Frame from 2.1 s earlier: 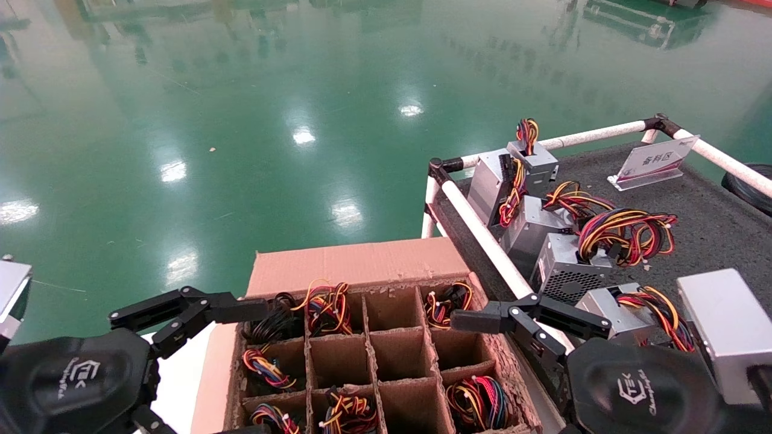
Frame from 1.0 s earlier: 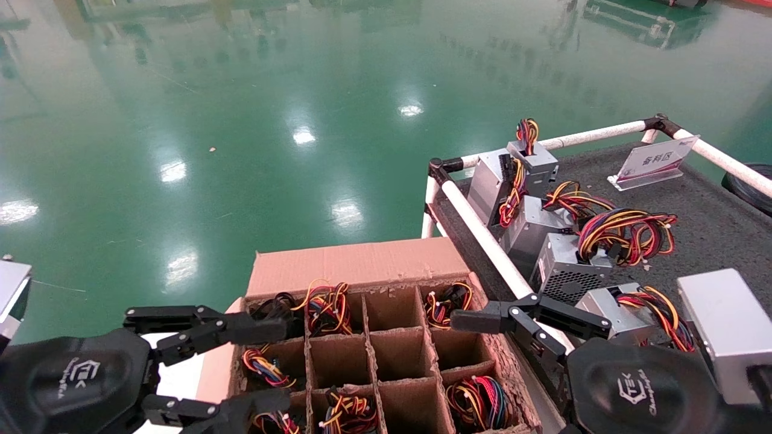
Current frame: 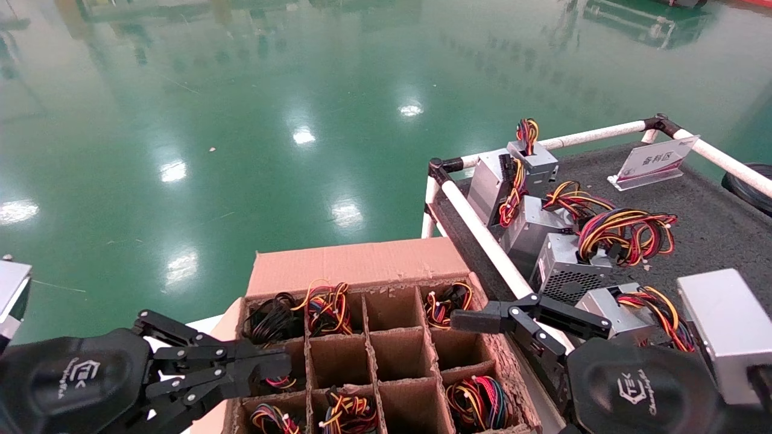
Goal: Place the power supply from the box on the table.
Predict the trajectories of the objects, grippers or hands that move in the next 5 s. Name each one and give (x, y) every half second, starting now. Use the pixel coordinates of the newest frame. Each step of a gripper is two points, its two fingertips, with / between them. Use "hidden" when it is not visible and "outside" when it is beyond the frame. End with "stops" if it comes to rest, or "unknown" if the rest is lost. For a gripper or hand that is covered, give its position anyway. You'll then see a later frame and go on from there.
silver power supply with colored cables: (333, 324) (333, 324) (333, 324) (333, 324) (333, 324) (333, 324) (333, 324) (334, 322) (334, 321) (365, 248) (416, 126)
robot's left gripper: (212, 376)/(212, 369) (211, 383)/(212, 363) (204, 407)/(207, 344) (190, 432)/(196, 330) outside/(193, 327) stops
robot's right gripper: (444, 420)/(453, 318) (429, 390)/(448, 317) (386, 381)/(414, 327) (339, 349)/(373, 307) (322, 335)/(359, 297) (311, 329)/(349, 293) (310, 319)/(345, 290) (318, 309)/(340, 291) (330, 300)/(338, 295) (348, 237)/(352, 236) (420, 24)/(424, 26)

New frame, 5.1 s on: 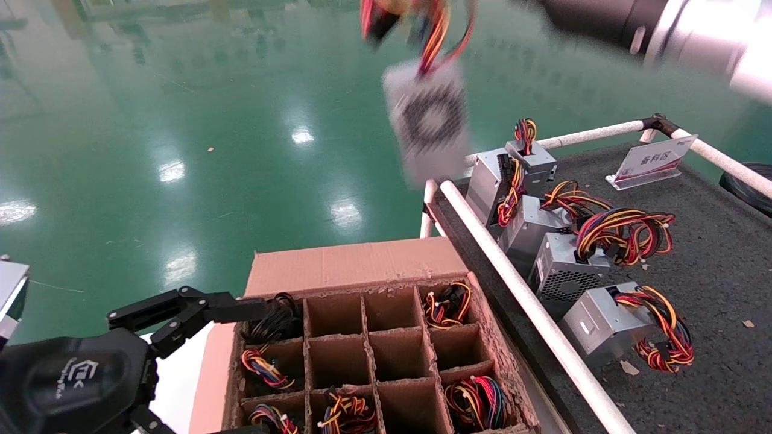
silver power supply with colored cables: (426, 101) (532, 51) (580, 96) (593, 122) (582, 136) (568, 151) (552, 169) (560, 177) (574, 187) (569, 184) (565, 182)
robot's right gripper: outside outside outside (652, 19)/(656, 19) (624, 40)/(627, 41) (584, 73)/(588, 73) (558, 115)/(562, 115) (560, 128)/(564, 128) (567, 145)/(571, 145) (562, 143)/(576, 143) (556, 124)/(588, 123)

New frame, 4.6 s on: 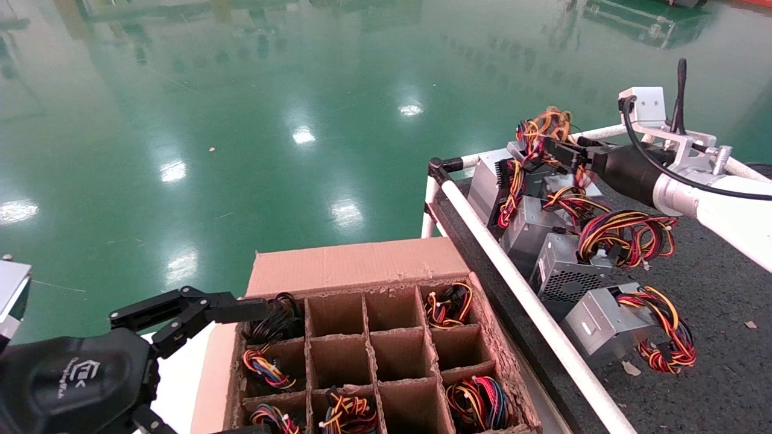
robot's right gripper: (560, 142)/(578, 141) (556, 119)/(590, 118) (554, 112)/(596, 111) (546, 111)/(587, 106) (522, 134)/(559, 118) (482, 207)/(511, 170) (446, 386)/(458, 295) outside/(449, 341) (444, 432)/(452, 326) (445, 426)/(453, 321) (445, 424)/(453, 320)

